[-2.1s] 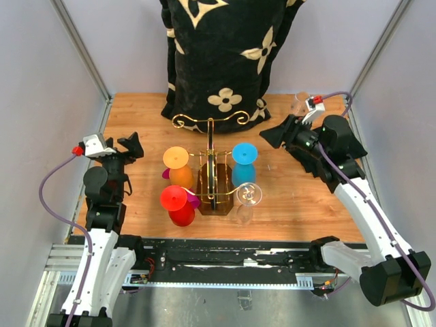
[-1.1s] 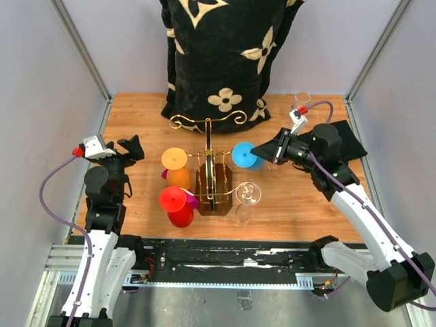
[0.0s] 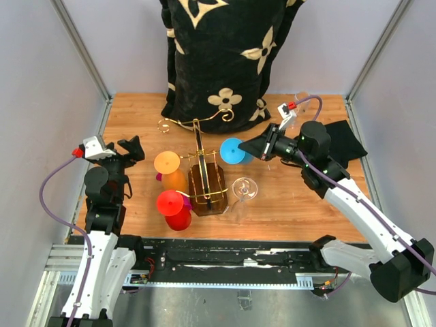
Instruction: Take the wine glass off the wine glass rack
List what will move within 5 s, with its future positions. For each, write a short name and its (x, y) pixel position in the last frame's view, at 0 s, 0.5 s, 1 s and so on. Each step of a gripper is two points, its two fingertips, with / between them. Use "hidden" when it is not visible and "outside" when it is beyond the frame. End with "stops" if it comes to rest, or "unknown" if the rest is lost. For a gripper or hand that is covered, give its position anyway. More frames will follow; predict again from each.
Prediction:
blue wine glass: (236, 151) (238, 150) (235, 147) (240, 161) (309, 169) (375, 188) (380, 193) (371, 185) (363, 185) (356, 185) (350, 181)
robot's right gripper: (239, 146)/(239, 146) (248, 139)/(248, 139) (236, 137)/(236, 137) (242, 154)/(242, 154) (300, 155)/(301, 155) (349, 171)/(350, 172) (352, 186)/(353, 186) (344, 189)/(345, 188) (338, 188)/(342, 187) (332, 188)/(340, 185) (317, 184)/(332, 178)

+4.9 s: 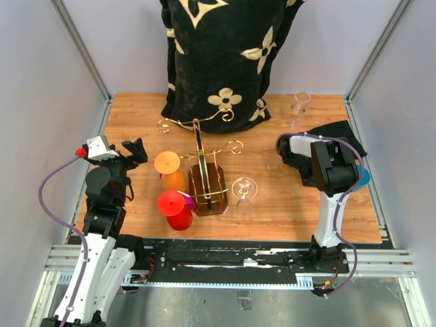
clear champagne flute: (245, 197) (241, 198) (243, 197) (243, 197) (242, 197) (245, 194) (244, 187) (244, 184) (241, 199) (265, 210) (288, 178)
robot's left gripper: (114, 145)/(139, 138) (114, 144)/(139, 137) (117, 143)/(141, 136) (118, 144)/(142, 137) (117, 144)/(141, 137) (117, 144)/(141, 137) (117, 145)/(141, 137) (117, 145)/(141, 138) (117, 145)/(141, 138) (117, 146)/(142, 139) (119, 114)/(144, 107)
robot's right gripper: (320, 186)/(334, 179) (280, 152)/(301, 151) (262, 162)/(269, 162) (254, 182)/(259, 181) (252, 184)/(256, 183) (250, 185)/(251, 185) (254, 181)/(255, 181) (247, 178)/(247, 178) (245, 194)/(246, 194) (270, 206)/(271, 205) (292, 177)/(293, 176)

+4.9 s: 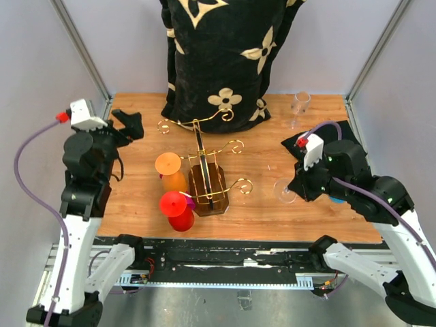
clear champagne flute: (289, 189) (281, 105) (210, 106) (194, 111) (187, 112) (187, 111) (187, 114) (187, 114) (177, 106) (150, 89) (123, 97)
robot's left gripper: (114, 120)/(140, 112) (147, 101)/(170, 98) (167, 96)/(183, 93) (176, 94)/(187, 86) (175, 96)/(186, 87) (178, 94)/(187, 87) (183, 99)/(191, 94) (184, 100)/(191, 95) (179, 95)/(187, 88) (132, 75)/(140, 66) (92, 76)/(106, 66)
robot's right gripper: (289, 185)/(290, 184) (264, 143)/(264, 141) (218, 150)/(218, 148) (199, 156)/(199, 155) (195, 158)/(195, 156) (195, 157)/(195, 155) (195, 158)/(195, 156) (197, 160)/(196, 155) (206, 159)/(206, 137) (229, 153)/(236, 128) (228, 152)/(235, 129)

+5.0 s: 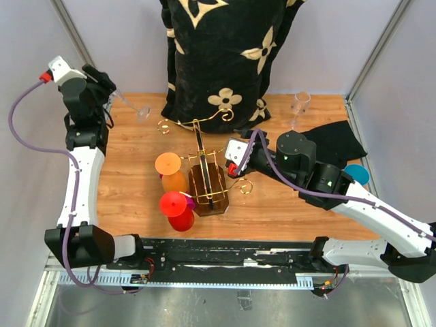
clear champagne flute: (121, 97) (113, 129) (111, 138) stops
gold wire rack with wooden base: (206, 168) (206, 168) (206, 168) (206, 168) (206, 168) (206, 168) (206, 168) (207, 168) (217, 162) (233, 154) (239, 151)
orange wine glass: (172, 174) (172, 174) (172, 174) (172, 174) (172, 174) (172, 174) (172, 174) (174, 175) (187, 171) (205, 162) (211, 159)
red wine glass: (177, 211) (177, 211) (177, 211) (177, 211) (177, 211) (177, 211) (177, 211) (181, 211) (202, 205) (220, 194) (225, 191)
robot's left gripper: (89, 83)/(103, 73) (89, 116)/(104, 108) (85, 126)/(98, 116) (90, 131)/(102, 122) (89, 133)/(106, 121) (88, 133)/(108, 119) (87, 133)/(106, 118) (87, 121)/(106, 104) (99, 121)/(118, 104) (125, 123)/(147, 111) (152, 162)/(173, 153)
robot's right gripper: (226, 153)/(234, 131) (238, 146)/(250, 128) (250, 148)/(262, 132) (249, 149)/(262, 133) (234, 155)/(251, 132) (214, 164)/(227, 143) (200, 164)/(211, 144) (192, 164)/(203, 150) (211, 153)/(218, 145) (229, 140)/(236, 132) (240, 136)/(252, 122)

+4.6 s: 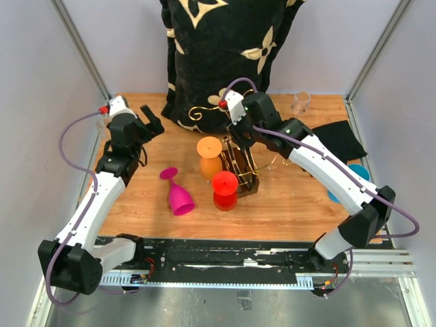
magenta wine glass: (178, 193) (178, 193) (178, 193) (178, 193) (178, 193) (178, 193) (172, 189) (169, 186) (173, 185) (179, 175) (165, 160)
robot's left gripper: (136, 129)/(158, 119) (152, 173)/(174, 162) (150, 183)/(170, 171) (129, 164)/(144, 145) (132, 154)/(148, 137) (128, 148)/(145, 131) (118, 144)/(136, 128) (108, 140)/(126, 122) (99, 137)/(119, 119) (92, 136)/(113, 118) (89, 138)/(110, 118)
robot's right gripper: (234, 139)/(241, 131) (244, 133)/(259, 118) (205, 196)/(212, 176) (193, 220)/(193, 204) (179, 224)/(178, 216) (181, 209)/(181, 208) (161, 188)/(161, 187) (176, 210)/(176, 190) (165, 208)/(165, 191) (168, 180)/(168, 179) (173, 146)/(174, 145)

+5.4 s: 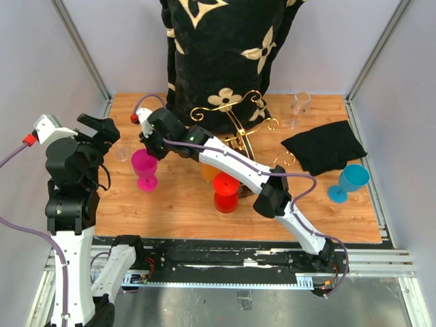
orange wine glass: (212, 159) (212, 159) (212, 159) (212, 159) (212, 159) (212, 159) (212, 159) (210, 157) (206, 153) (202, 148) (208, 146)
magenta wine glass: (145, 168) (149, 166) (149, 165) (152, 163) stops
robot's left gripper: (89, 138)/(109, 118) (94, 141)/(114, 122) (94, 141)/(114, 122) (90, 142)/(109, 122) (118, 136)/(136, 121) (184, 143)/(198, 135) (196, 147)/(205, 142) (198, 149)/(203, 146) (203, 145)/(203, 145) (195, 137)/(195, 137) (203, 134)/(203, 134)
robot's right gripper: (149, 152)/(150, 152) (150, 155)/(151, 153) (149, 160)/(151, 157) (144, 156)/(150, 148) (178, 130)/(194, 112) (242, 132)/(263, 117) (261, 129)/(284, 117) (265, 129)/(288, 118) (268, 129)/(292, 117) stops

